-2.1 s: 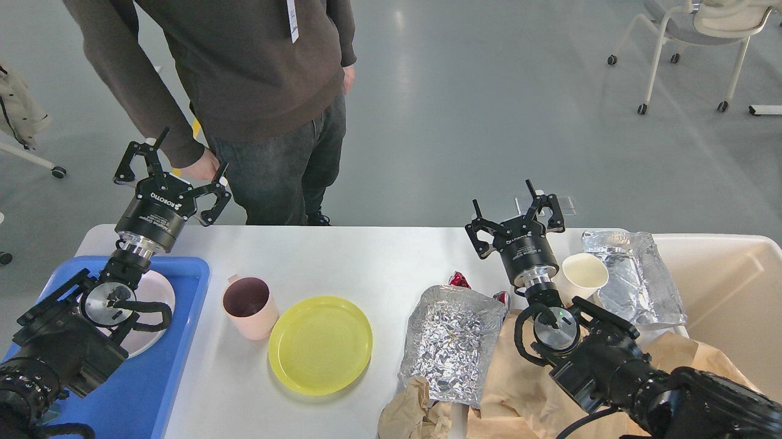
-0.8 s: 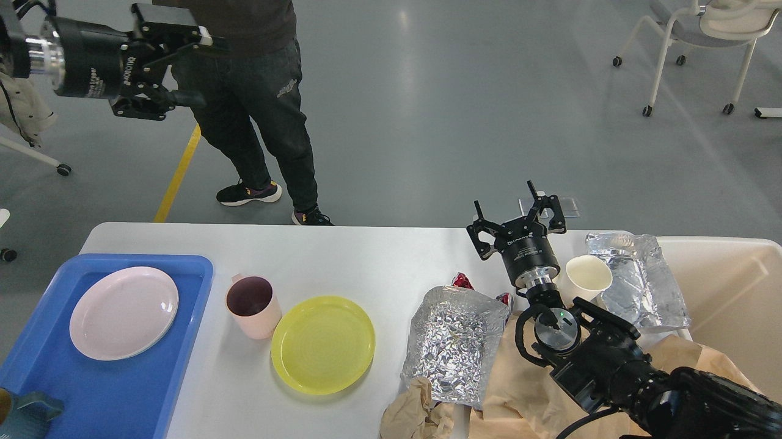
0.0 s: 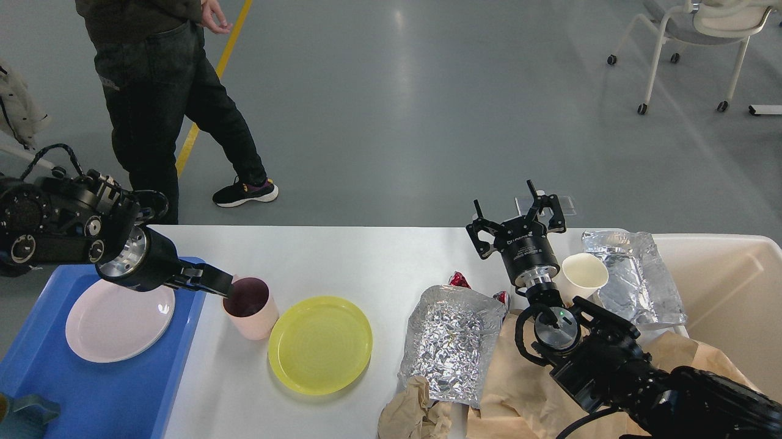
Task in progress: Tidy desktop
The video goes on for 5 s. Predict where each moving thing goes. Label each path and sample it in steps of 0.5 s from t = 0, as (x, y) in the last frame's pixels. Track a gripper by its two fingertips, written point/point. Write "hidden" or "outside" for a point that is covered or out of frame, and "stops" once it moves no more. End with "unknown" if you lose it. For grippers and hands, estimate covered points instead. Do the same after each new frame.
pink mug: (250, 307) (250, 307) (250, 308) (244, 297) (206, 238) (115, 262) (94, 375) (83, 407) stops
robot's left gripper: (229, 284)/(181, 276) (238, 282)/(192, 282) (232, 301)/(210, 299) (224, 303)/(224, 303) (202, 242)/(202, 242) (91, 208)/(91, 208) (77, 343)/(77, 343) (67, 387)/(67, 387) (85, 396)/(62, 381) (89, 298)/(53, 282) (228, 135)/(189, 125)

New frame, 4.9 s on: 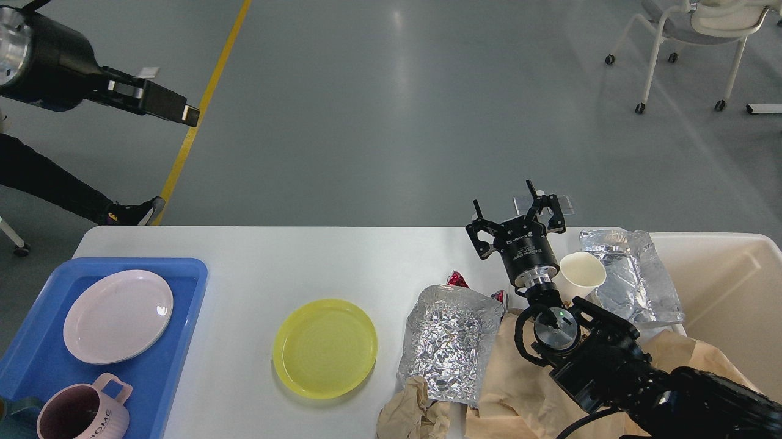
yellow plate: (326, 349) (326, 349) (326, 349) (326, 349) (325, 349) (314, 368) stops
robot's left gripper: (199, 115)/(160, 104) (269, 270)/(237, 259) (276, 336)/(246, 324) (283, 342)/(261, 335) (278, 347)/(265, 342) (274, 337)/(274, 337) (214, 244)/(214, 244) (230, 222)/(222, 221) (255, 142)/(222, 137) (291, 316)/(257, 309) (279, 344)/(245, 338)

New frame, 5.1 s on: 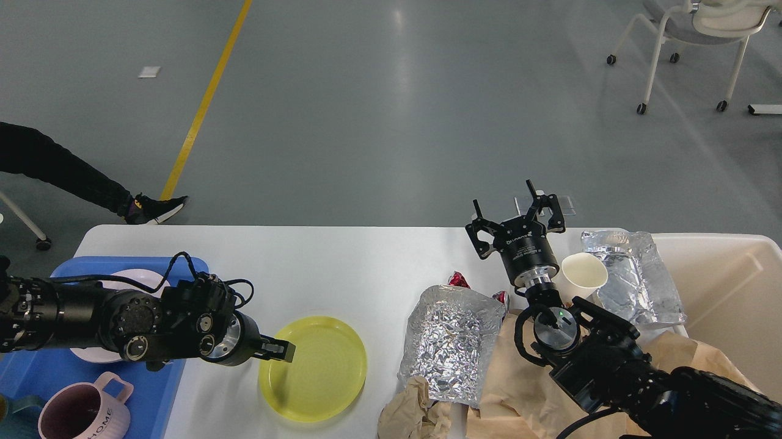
yellow plate: (314, 368) (314, 368) (314, 359) (314, 345) (234, 229) (141, 246) (96, 287) (110, 305) (131, 318) stops
robot's left gripper: (283, 349)/(250, 343) (282, 359)/(261, 355) (269, 359)/(269, 359) (268, 343)/(268, 343) (201, 189)/(201, 189) (71, 229)/(71, 229) (34, 278)/(34, 278) (47, 294)/(47, 294) (85, 305)/(52, 308) (112, 108)/(84, 136) outside/(197, 47)

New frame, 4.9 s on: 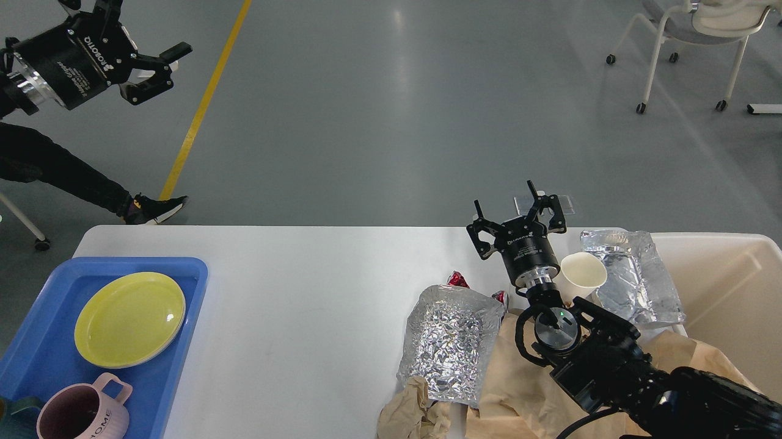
robot's left gripper: outside/(184, 39) outside/(234, 51) (205, 58)/(244, 107) (209, 164)/(250, 200) (210, 175)/(250, 210) stops
robot's right gripper: (529, 181)/(481, 199) (528, 181)/(481, 198) (528, 180)/(481, 198) (529, 181)/(481, 199) (529, 181)/(482, 199) (529, 181)/(482, 199) (527, 180)/(480, 198) outside outside outside outside/(460, 0)

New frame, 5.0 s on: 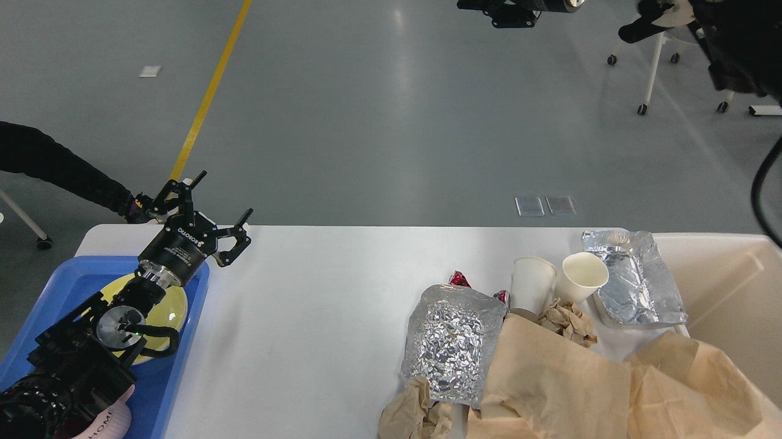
crumpled brown paper bag: (694, 393) (694, 393) (694, 393) (694, 393) (694, 393) (694, 393) (687, 395) (678, 398) (706, 323) (756, 246) hidden
smooth foil tray: (632, 279) (632, 279) (632, 279) (632, 279) (632, 279) (632, 279) (632, 279) (632, 279) (626, 267) (621, 254) (618, 249)
robot's right gripper: outside (541, 309)/(608, 298) (549, 300)/(618, 302) (562, 247)/(641, 257) (756, 380)/outside (714, 397)/outside (721, 418)/(742, 431) (711, 433)/(711, 433) (759, 255)/(759, 255) outside outside

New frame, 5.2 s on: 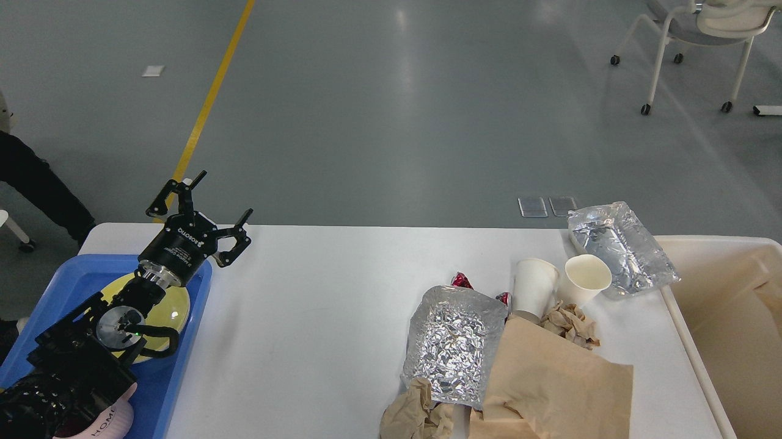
crumpled brown paper bag: hidden (749, 376) (716, 385) stops
robot's right gripper: outside outside (770, 304)/outside (672, 121)/(748, 124) (598, 213)/(669, 211) (602, 353)/(661, 358) (596, 381)/(650, 393) (616, 398)/(616, 398) (609, 397)/(609, 397) (624, 329)/(681, 349) (696, 80)/(774, 99)

